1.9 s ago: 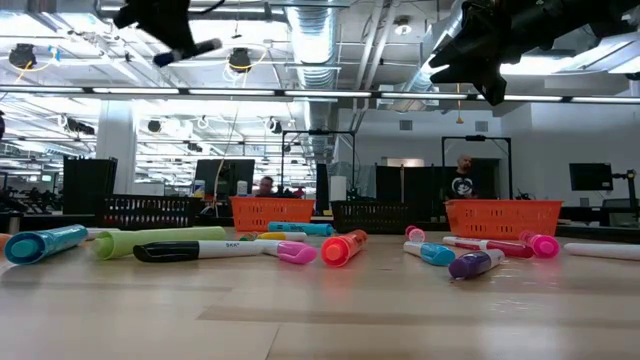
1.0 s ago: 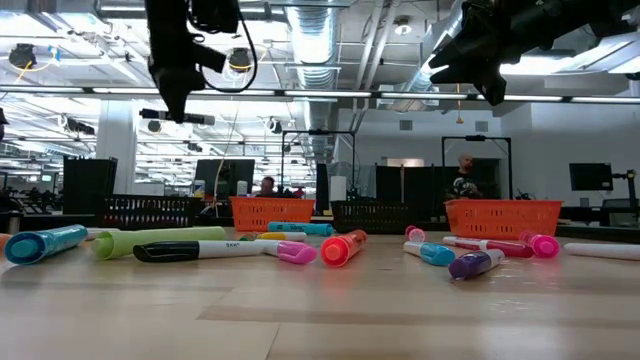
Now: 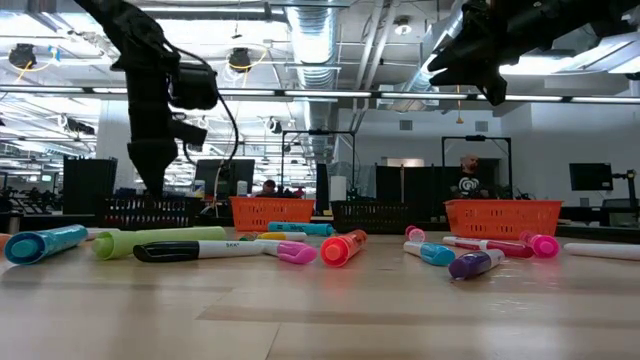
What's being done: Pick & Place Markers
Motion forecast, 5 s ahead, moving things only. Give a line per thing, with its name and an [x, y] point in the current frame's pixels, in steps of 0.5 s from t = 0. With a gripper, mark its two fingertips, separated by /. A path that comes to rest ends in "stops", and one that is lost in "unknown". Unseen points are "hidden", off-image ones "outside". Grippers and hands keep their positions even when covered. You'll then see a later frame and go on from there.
robot's left gripper: [156, 199]/[156, 200] [153, 203]/[153, 204] [152, 203]/[152, 204] [165, 167]/[170, 165] [180, 102]/[184, 85] [212, 61]/[216, 40] [200, 99]/[206, 82] [207, 88]/[212, 67] [203, 71]/[205, 46] [204, 51]/[203, 24] [204, 50]/[203, 23]
robot's right gripper: [428, 73]/[430, 82] [428, 73]/[430, 82] [428, 73]/[430, 82] [429, 72]/[430, 82] [434, 63]/[434, 74] [458, 70]/[458, 84] [513, 56]/[507, 73] [526, 171]/[509, 172] [543, 200]/[524, 201] [543, 216]/[522, 215] [531, 216]/[512, 216]

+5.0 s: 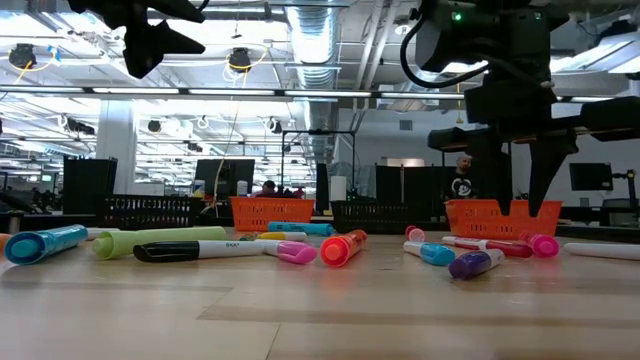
pink highlighter: [539, 243] [535, 242] [532, 241] [515, 209] [496, 170] hidden hidden hidden hidden hidden [308, 2]
robot's left gripper: [204, 50]/[203, 23] [204, 50]/[203, 23] [206, 48]/[204, 21] [206, 48]/[204, 21] [206, 48]/[204, 21] [193, 40]/[186, 11] [146, 27]/outside [112, 27]/outside [111, 27]/outside stops
robot's right gripper: [531, 216]/[512, 216] [553, 235]/[532, 234] [543, 253]/[527, 250] [542, 247]/[532, 245] [509, 177]/[501, 177] [455, 81]/[448, 86] outside outside outside outside outside

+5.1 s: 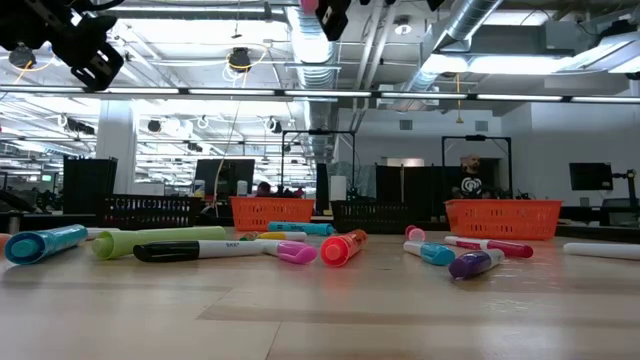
pink highlighter: [308, 2] [297, 37] [270, 112] [262, 151] [266, 179] [269, 180] [271, 181] hidden hidden hidden hidden
robot's left gripper: [114, 22]/outside [131, 30]/outside [131, 30]/outside [131, 31]/outside [131, 31]/outside stops
robot's right gripper: outside [294, 47]/[295, 50] [272, 122]/[272, 123] [267, 161]/[268, 161] [265, 182]/[266, 181] [271, 185]/[271, 184] [273, 186]/[273, 185] [270, 184]/[271, 183] [275, 154]/[275, 154] [348, 130]/[351, 134] [364, 150]/[371, 153]

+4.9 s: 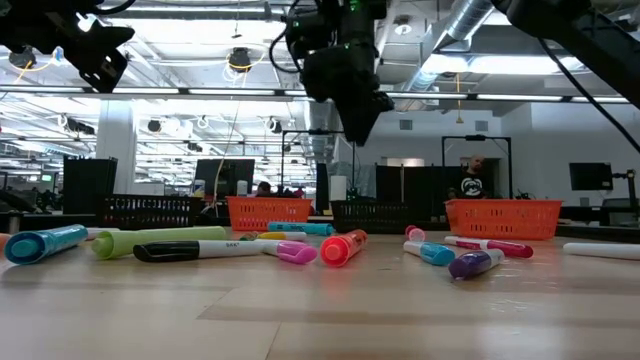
pink highlighter: [414, 235] [414, 235] [414, 235] [414, 235] [414, 235] [411, 234] [418, 234] [404, 221] [381, 176] [355, 78] [345, 7]
red and white marker: [488, 246] [488, 246] [488, 246] [488, 246] [488, 246] [488, 246] [510, 248] [538, 249] [559, 250] [565, 250] [565, 250]
robot's right gripper: [357, 142]/[364, 145] [406, 179]/[413, 179] [429, 172]/[441, 173] [409, 190]/[431, 195] [404, 205]/[434, 210] [401, 227]/[431, 230] [410, 245]/[430, 245] [411, 239]/[416, 239] [391, 190]/[395, 192] [347, 46]/[347, 54] outside/[340, 4]

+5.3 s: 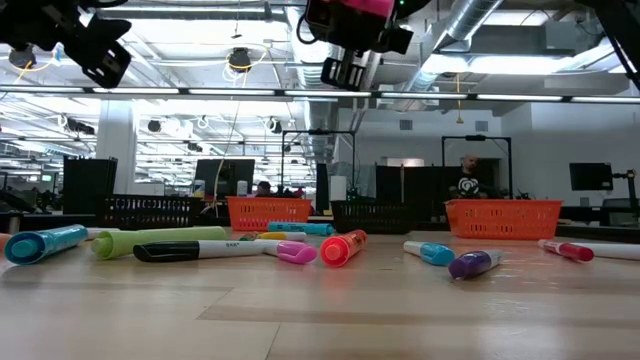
pink highlighter: [352, 1] [311, 29] [294, 93] [288, 107] [275, 117] [264, 143] [268, 171] [270, 178] stops
robot's left gripper: [129, 27]/outside [131, 16]/outside [132, 5]/outside outside outside outside outside stops
robot's right gripper: outside [311, 24]/[308, 32] [285, 100]/[286, 104] [285, 112]/[286, 113] [280, 111]/[282, 111] [256, 145]/[257, 146] [265, 177]/[266, 178] stops

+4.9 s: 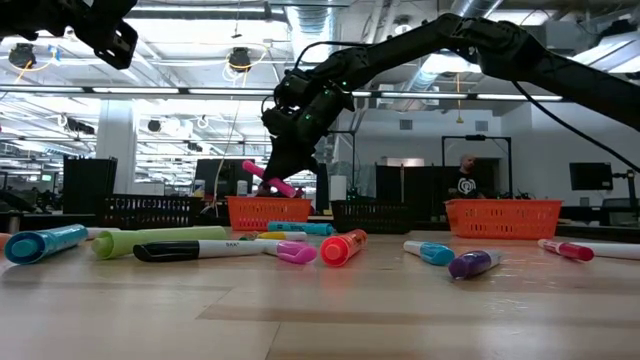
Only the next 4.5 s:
robot's left gripper: [136, 0]/outside [136, 1]/outside [135, 1]/outside [135, 1]/outside [136, 3]/outside [136, 3]/outside [137, 11]/outside [125, 14]/outside [126, 12]/outside [128, 6]/outside
robot's right gripper: [264, 178]/[267, 181] [263, 175]/[269, 181] [276, 127]/[278, 132] [355, 66]/[350, 78] [365, 28]/[360, 45] [361, 25]/[347, 40] [376, 85]/[356, 102] [428, 99]/[405, 117] [509, 82]/[497, 90] [415, 122]/[404, 123]

